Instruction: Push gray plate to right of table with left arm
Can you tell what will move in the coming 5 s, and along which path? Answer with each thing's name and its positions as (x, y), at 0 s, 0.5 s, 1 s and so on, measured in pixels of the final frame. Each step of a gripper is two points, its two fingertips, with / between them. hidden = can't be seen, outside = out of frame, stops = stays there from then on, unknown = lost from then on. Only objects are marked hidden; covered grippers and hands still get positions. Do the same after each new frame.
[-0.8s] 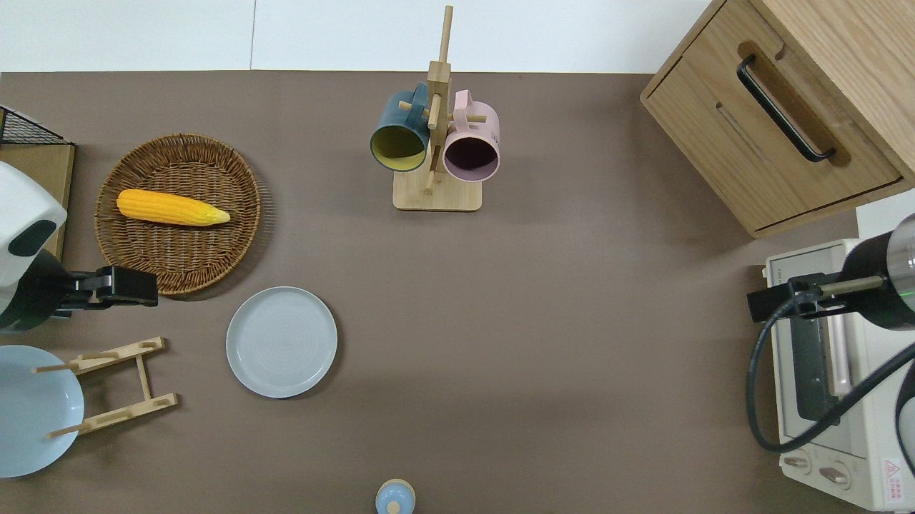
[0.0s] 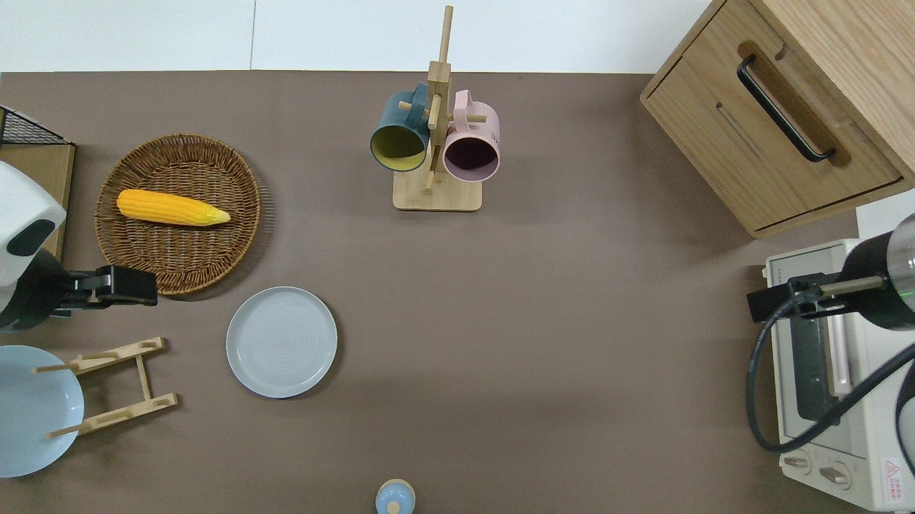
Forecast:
gray plate: (282, 341) (282, 341) (282, 341) (282, 341) (282, 341) (283, 341) (284, 341) (289, 341) (351, 343) (412, 344) (467, 344)
left gripper: (156, 283)/(156, 297) (169, 286)/(169, 300) (217, 307)/(216, 321) (229, 314)/(229, 327) (241, 320)/(241, 332) (246, 323)/(246, 334) (249, 324)/(249, 335) (256, 326)/(256, 336) (319, 330)/(319, 340) (381, 335)/(382, 345) (441, 342)/(442, 350)

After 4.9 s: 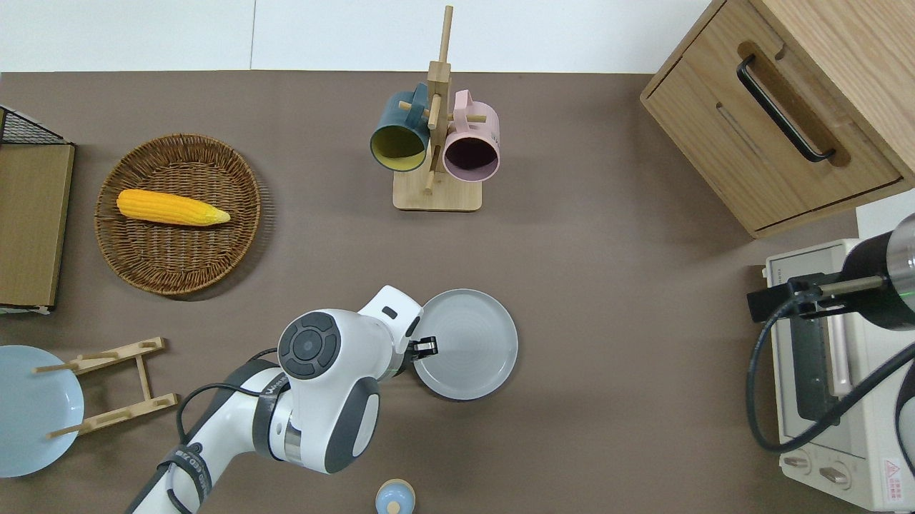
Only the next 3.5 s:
gray plate: (463, 344) (493, 344) (523, 344) (548, 344) stops
left gripper: (436, 341)/(437, 350) (469, 343)/(471, 352) (502, 345)/(504, 354) (522, 345)/(524, 354) (489, 334)/(489, 344) (423, 317)/(423, 328) (357, 300)/(357, 311) (305, 287)/(305, 298)

